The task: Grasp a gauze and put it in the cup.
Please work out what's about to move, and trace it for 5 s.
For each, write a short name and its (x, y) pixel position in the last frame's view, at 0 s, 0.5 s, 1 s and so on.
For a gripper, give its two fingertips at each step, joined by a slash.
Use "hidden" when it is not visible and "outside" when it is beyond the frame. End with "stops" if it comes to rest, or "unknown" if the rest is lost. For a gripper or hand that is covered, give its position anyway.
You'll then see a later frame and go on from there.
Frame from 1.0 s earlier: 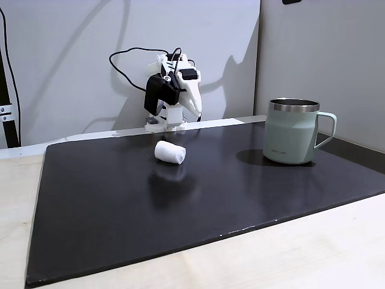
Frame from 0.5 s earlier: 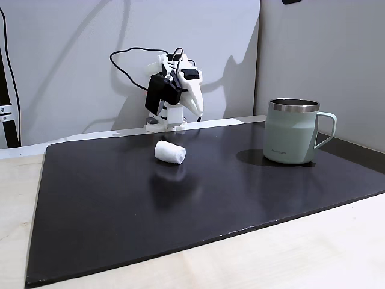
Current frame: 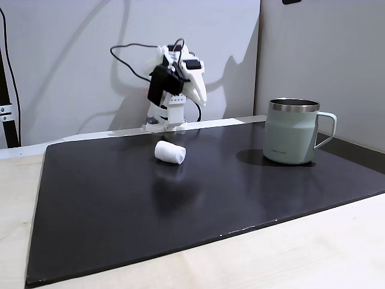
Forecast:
white gauze roll: (170, 152) (170, 152) (170, 152) (170, 152) (170, 152) (169, 152) (168, 152) (171, 145) (181, 116) (204, 82) (243, 75)
white robot gripper: (205, 102)/(203, 106) (196, 90)/(192, 87) (182, 100)/(187, 98) (162, 114)/(179, 117) (157, 136)/(175, 134) (158, 144)/(172, 141) (159, 152)/(169, 149) (163, 151)/(170, 147) (173, 122)/(180, 119) (198, 88)/(201, 86) (240, 81)/(237, 80)

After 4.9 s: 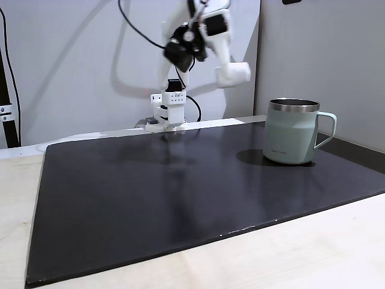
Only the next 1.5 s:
white gauze roll: (233, 75) (282, 76) (295, 88) hidden
white robot gripper: (229, 81)/(227, 79) (281, 82)/(274, 84) (297, 93)/(289, 95) (309, 84)/(290, 93)

